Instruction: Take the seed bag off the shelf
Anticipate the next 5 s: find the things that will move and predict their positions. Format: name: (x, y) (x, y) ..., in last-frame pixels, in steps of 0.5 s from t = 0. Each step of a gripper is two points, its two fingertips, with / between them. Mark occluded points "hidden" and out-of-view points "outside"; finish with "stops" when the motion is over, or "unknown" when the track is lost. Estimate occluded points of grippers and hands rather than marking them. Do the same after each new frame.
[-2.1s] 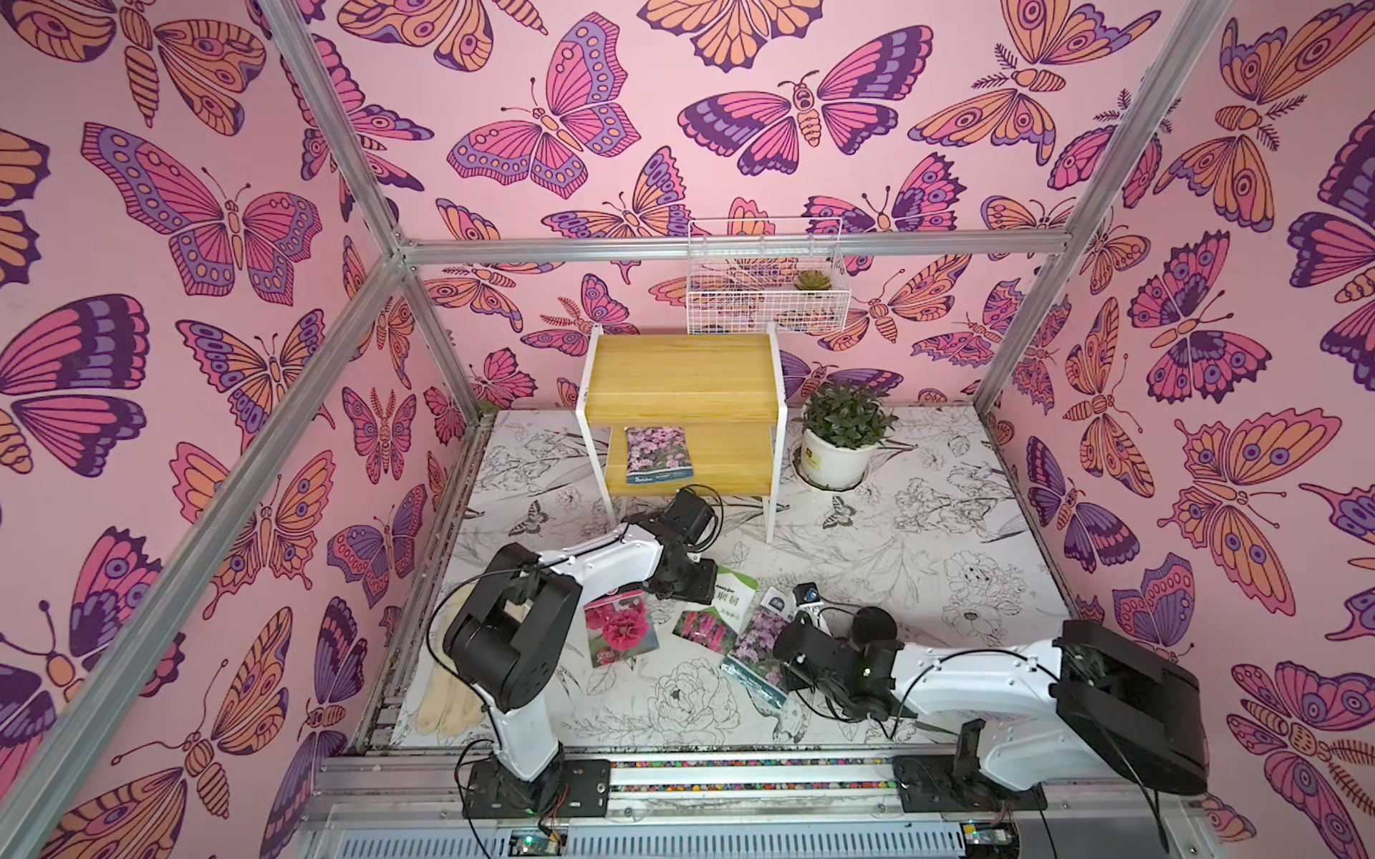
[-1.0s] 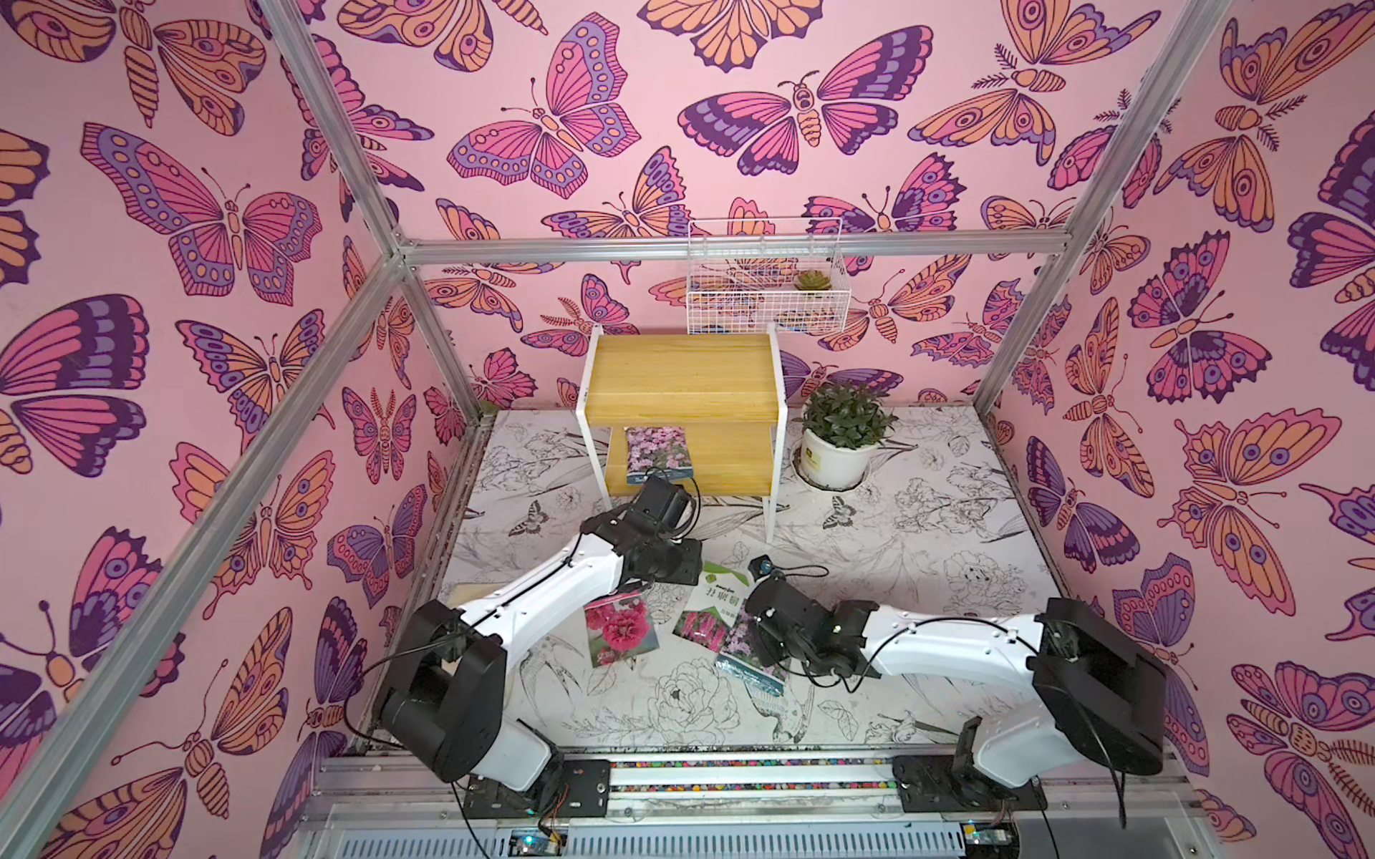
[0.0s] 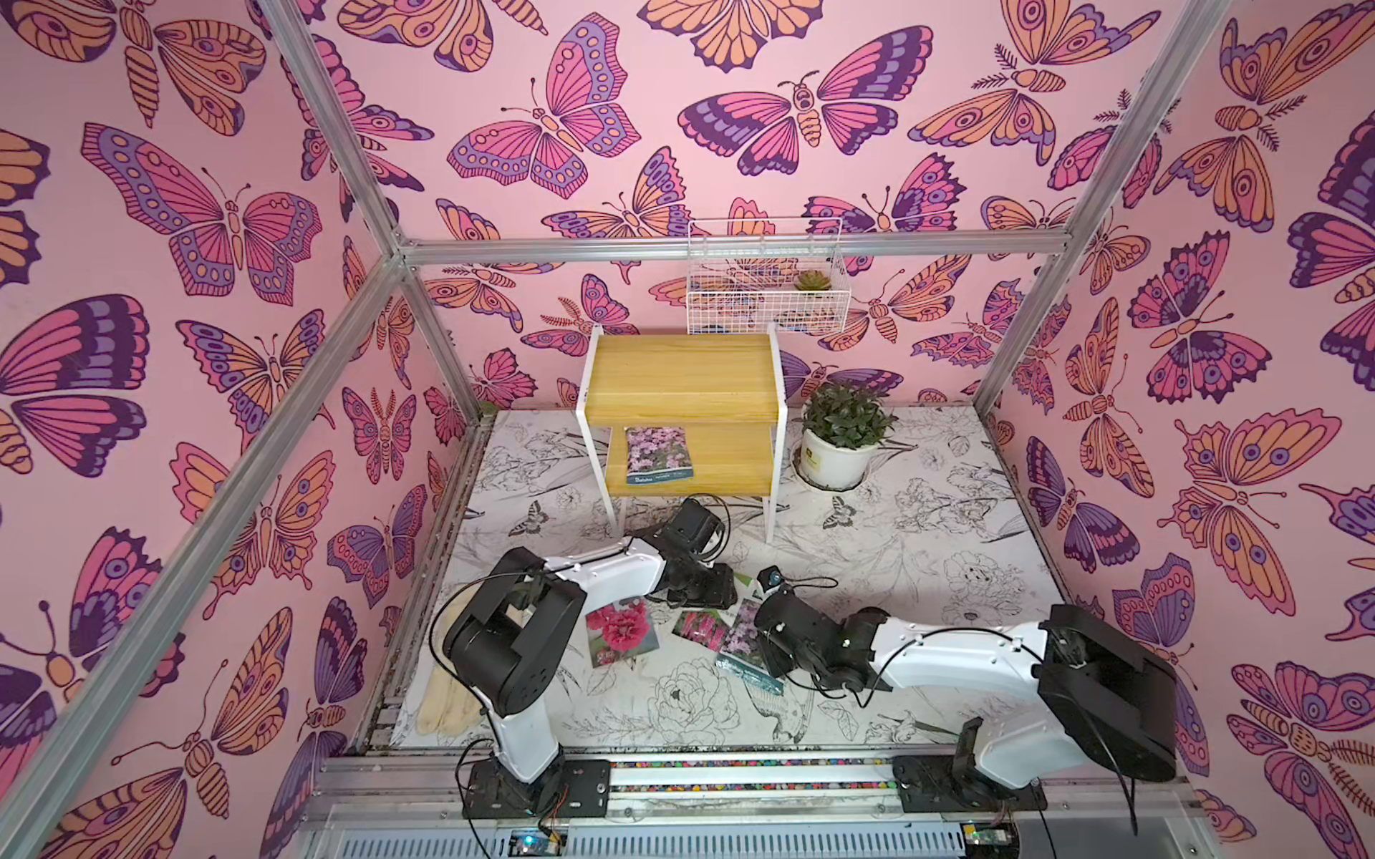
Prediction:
purple flower seed bag with white top: (765, 646) (765, 646) (765, 646) (766, 639) (773, 636) (779, 635) stops
robot's left gripper: (715, 598)/(737, 600) (711, 585)/(734, 587) (699, 578)/(723, 581) (685, 576)/(709, 578) (685, 576)/(708, 578) (677, 584)/(701, 587) (649, 576)/(682, 578) (646, 576)/(679, 577) (635, 563)/(670, 562) stops
robot's right gripper: (760, 639)/(780, 630) (767, 627)/(788, 618) (734, 668)/(752, 654) (693, 666)/(709, 653) (717, 663)/(733, 650) (730, 646)/(747, 635) (718, 626)/(733, 618) (708, 620)/(724, 612) (737, 593)/(757, 579) (772, 596)/(790, 587) (759, 591)/(776, 582)

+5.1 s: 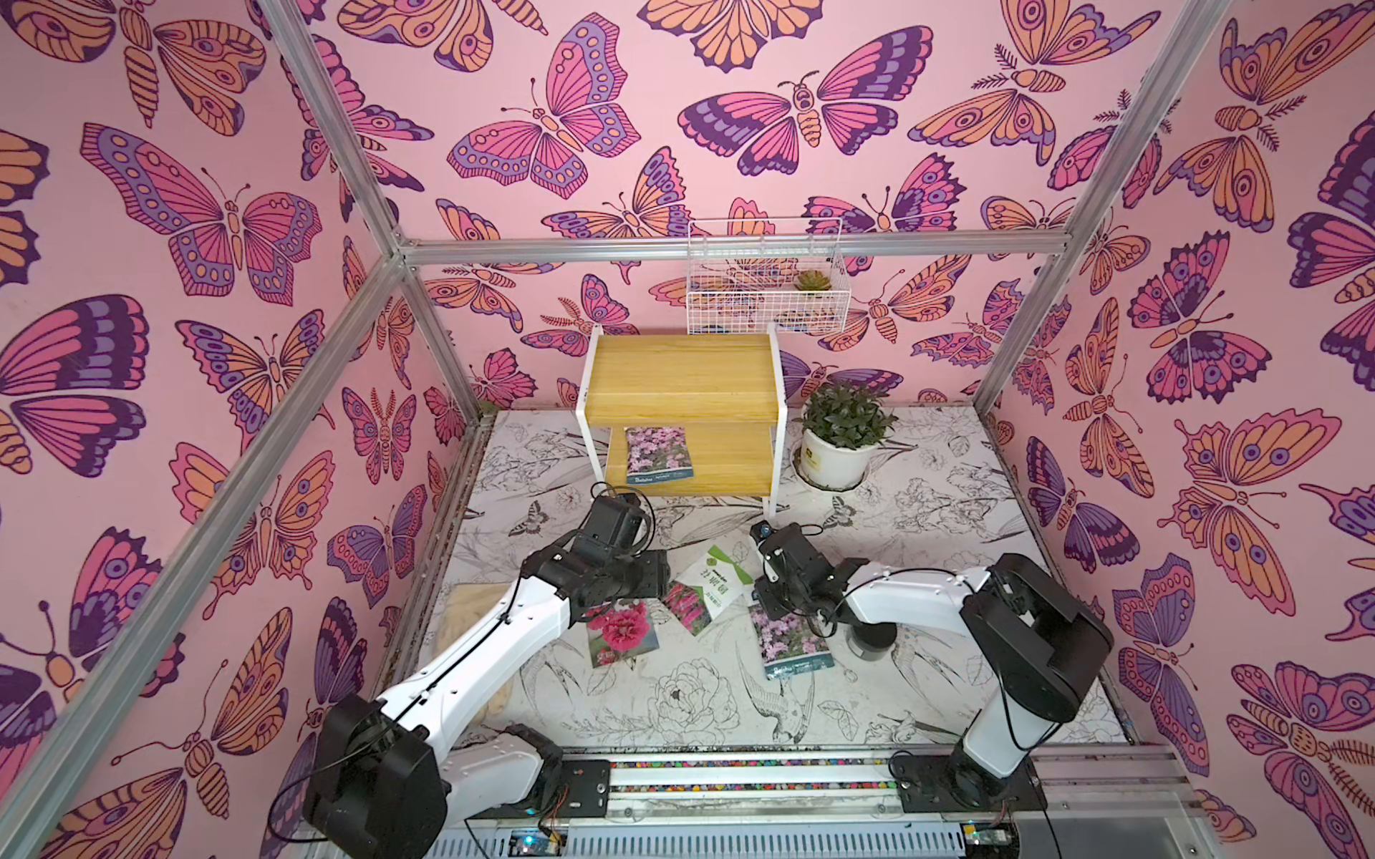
purple flower seed bag with blue edge: (657, 451) (657, 451) (657, 451) (657, 451) (657, 451) (657, 451) (655, 455) (672, 513) hidden (831, 548) hidden
robot's left gripper: (635, 572)/(669, 571) (635, 572)/(669, 572) (584, 551)/(623, 541) (590, 590)/(625, 576) stops
robot's right gripper: (760, 591)/(776, 582) (769, 586)/(786, 578) (712, 583)/(741, 545) (654, 553)/(673, 509) (632, 511)/(652, 464) (633, 513)/(649, 473) (643, 495)/(644, 493) (663, 548)/(663, 546) (759, 550)/(760, 548) (890, 525)/(892, 524) (861, 537)/(862, 536)

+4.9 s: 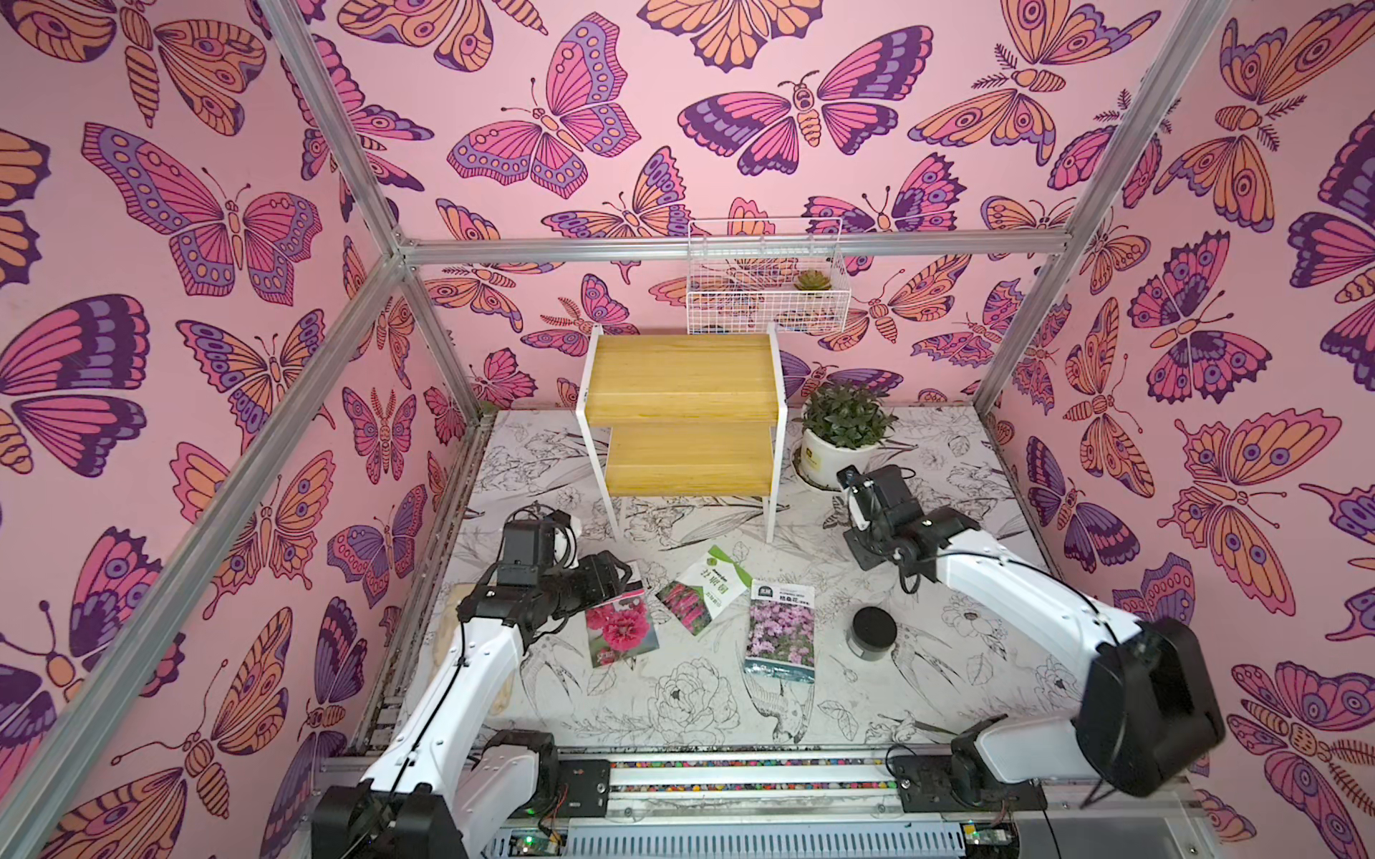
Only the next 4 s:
robot's left gripper: (598, 585)/(629, 570) (599, 583)/(630, 568) (575, 562)/(622, 543) (529, 559)/(579, 548) (535, 531)/(586, 526) stops
robot's right gripper: (869, 534)/(871, 533) (818, 547)/(828, 543) (812, 533)/(860, 518) (885, 536)/(932, 542) (886, 524)/(937, 525) stops

